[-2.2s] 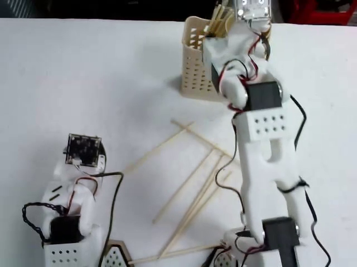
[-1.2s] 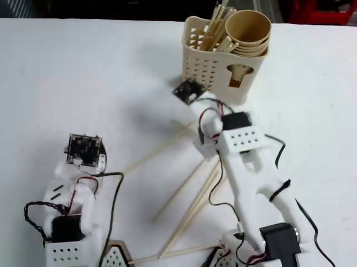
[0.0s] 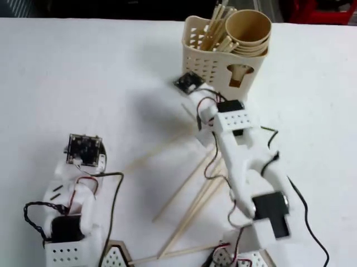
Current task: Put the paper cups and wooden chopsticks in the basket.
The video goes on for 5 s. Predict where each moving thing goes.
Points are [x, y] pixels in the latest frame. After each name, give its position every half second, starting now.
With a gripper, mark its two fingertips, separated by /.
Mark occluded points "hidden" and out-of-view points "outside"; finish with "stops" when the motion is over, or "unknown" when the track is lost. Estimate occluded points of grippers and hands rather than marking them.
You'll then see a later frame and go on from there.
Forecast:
wooden chopstick: [217, 138] hidden hidden hidden hidden [203, 43] stops
wooden chopstick: [186, 184] [186, 184] [186, 184] [186, 184] [186, 184] [186, 184] [186, 184] [186, 184] [188, 184] [191, 181] [193, 174]
wooden chopstick: [199, 195] [199, 195] [199, 195] [199, 195] [199, 195] [199, 195] [199, 195] [199, 195] [196, 194] [193, 189] [194, 180]
right gripper: [201, 126]/[205, 122] [209, 84]/[213, 80] [216, 41]/[222, 39] [222, 10]/[229, 8] [221, 24]/[231, 21] [218, 60]/[231, 58] [213, 131]/[228, 130] [205, 155]/[221, 153] [205, 159]/[218, 158] [208, 148]/[213, 148] [204, 127]/[209, 127]

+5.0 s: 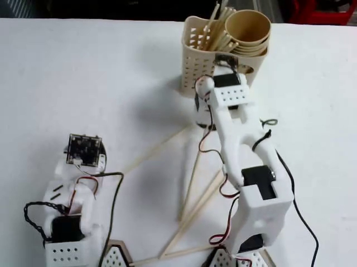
wooden chopstick: [203, 43] [203, 43] [203, 43] [204, 43] [207, 43] [210, 43] stops
wooden chopstick: [193, 174] [200, 116] [207, 59] [209, 28] [203, 35] [198, 42] stops
wooden chopstick: [194, 180] [200, 121] [207, 62] [209, 29] [205, 36] [201, 42] stops
left gripper: [91, 149]/[98, 148] [91, 149]/[98, 148] [91, 149]/[98, 148] [91, 149]/[98, 148] [91, 149]/[98, 148] [94, 150]/[101, 150] [110, 156]/[117, 158] [126, 162]/[132, 165] [150, 174]/[160, 182] [183, 192]/[198, 205] [195, 193]/[208, 205]
right gripper: [204, 127]/[209, 127] [210, 80]/[215, 80] [216, 33]/[221, 33] [220, 5]/[227, 5] [223, 7]/[233, 5] [231, 13]/[243, 11] [257, 38]/[269, 38] [283, 64]/[295, 65] [289, 98]/[300, 98] [271, 136]/[280, 134] [268, 143]/[275, 140]

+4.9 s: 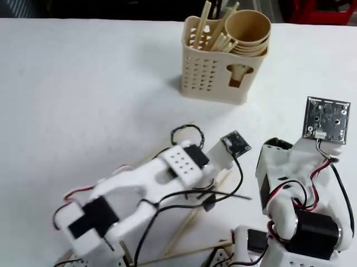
wooden chopstick: [192, 212] hidden hidden hidden hidden hidden hidden hidden [211, 39] [210, 41] [209, 43]
wooden chopstick: [197, 213] hidden hidden hidden hidden hidden hidden hidden [213, 40] [212, 42] [212, 44]
left gripper: [195, 195]/[210, 209] [196, 187]/[201, 192] [196, 178]/[200, 181] [183, 140]/[187, 143] [186, 97]/[189, 99] [193, 54]/[197, 56] [200, 35]/[205, 39] [206, 33]/[215, 39] [202, 46]/[214, 54] [184, 82]/[197, 91] [166, 118]/[179, 128]
right gripper: [268, 143]/[276, 140] [267, 144]/[275, 141] [267, 145]/[274, 142] [270, 145]/[278, 141] [264, 145]/[271, 142] [255, 146]/[262, 143] [251, 146]/[258, 143] [250, 146]/[257, 143] [248, 146]/[255, 142] [246, 145]/[252, 142] [243, 145]/[250, 142]

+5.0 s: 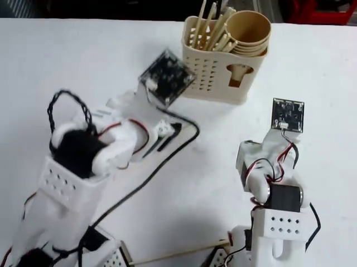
left gripper: [166, 118]/[179, 128] [164, 133]/[177, 145] [164, 138]/[177, 151] [168, 134]/[176, 142] [172, 130]/[176, 134] [175, 105]/[179, 108] [188, 59]/[192, 62] [208, 29]/[212, 32] [211, 27]/[217, 32] [215, 25]/[222, 31] [210, 57]/[220, 66]

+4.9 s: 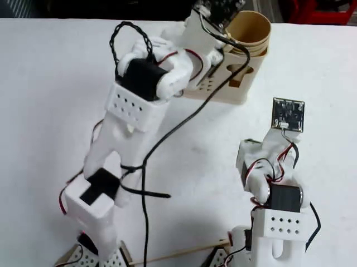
left gripper: [212, 46]/[222, 54] [200, 104]/[211, 113] [193, 165]/[202, 177] [185, 216]/[189, 229] [177, 242]/[179, 255] [171, 247]/[173, 258] [165, 243]/[166, 251] [150, 214]/[154, 222] [121, 165]/[128, 169] [97, 156]/[104, 158] [87, 166]/[94, 168]
right gripper: [244, 144]/[250, 141] [266, 140]/[273, 137] [273, 141]/[279, 139] [273, 141]/[279, 139] [274, 140]/[280, 138] [274, 140]/[281, 137] [274, 140]/[281, 137] [271, 140]/[278, 138] [262, 143]/[268, 140] [247, 147]/[254, 144] [242, 147]/[248, 144]

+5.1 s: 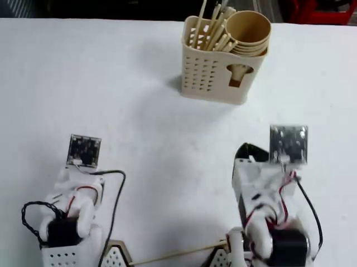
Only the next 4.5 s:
wooden chopstick: [180, 253] [180, 253] [180, 253] [179, 246] [176, 227] [172, 209] [170, 205] [168, 202] [167, 199] [167, 199]
left gripper: [85, 169]/[92, 170] [85, 179]/[91, 179] [84, 180]/[91, 181] [86, 182]/[92, 183] [89, 185]/[96, 186] [93, 187]/[100, 189] stops
right gripper: [241, 146]/[247, 144] [248, 142]/[253, 140] [247, 137]/[252, 135] [247, 134]/[252, 132] [246, 135]/[251, 133] [245, 136]/[250, 134] [233, 154]/[236, 149] [221, 173]/[221, 164] [208, 191]/[206, 178] [197, 202]/[195, 188]

